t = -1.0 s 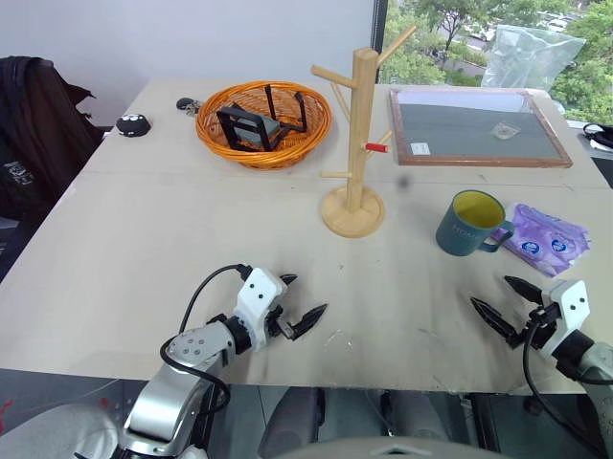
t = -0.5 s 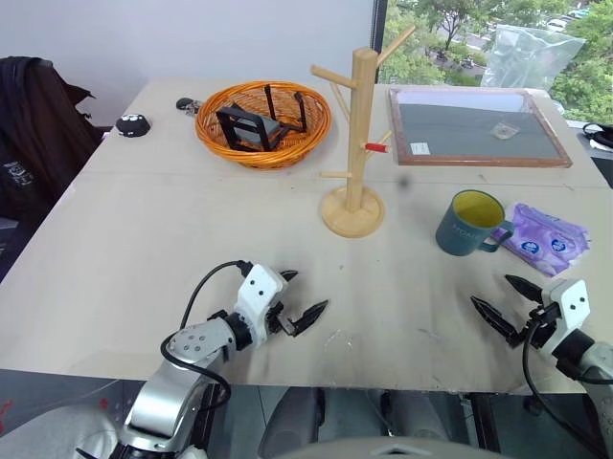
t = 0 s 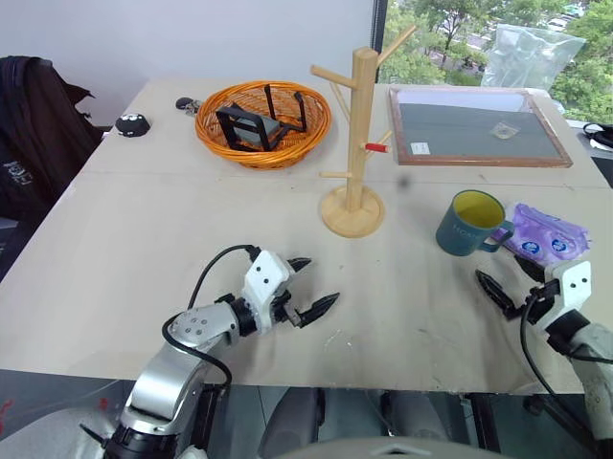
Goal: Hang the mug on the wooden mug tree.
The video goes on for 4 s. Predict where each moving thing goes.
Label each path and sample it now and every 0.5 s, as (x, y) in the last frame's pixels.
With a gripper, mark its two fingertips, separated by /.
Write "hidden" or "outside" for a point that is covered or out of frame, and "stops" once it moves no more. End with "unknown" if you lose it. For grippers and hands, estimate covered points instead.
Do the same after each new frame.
teal mug with yellow interior: (472, 224) (470, 222) (468, 222) (464, 226) (402, 170) (382, 170) (361, 184) (354, 186) (363, 187)
left gripper: (312, 260)/(340, 294) (345, 253)/(365, 300) (344, 248)/(367, 295) (343, 235)/(369, 279) (296, 210)/(329, 242) (281, 207)/(317, 239) (289, 208)/(324, 241) (294, 207)/(328, 241) (295, 206)/(327, 241)
right gripper: (475, 270)/(513, 254) (477, 242)/(520, 235) (485, 237)/(497, 229) (485, 233)/(492, 225) (425, 161)/(428, 148) (404, 159)/(406, 148) (379, 164)/(381, 154) (374, 172)/(401, 134) (420, 208)/(445, 174)

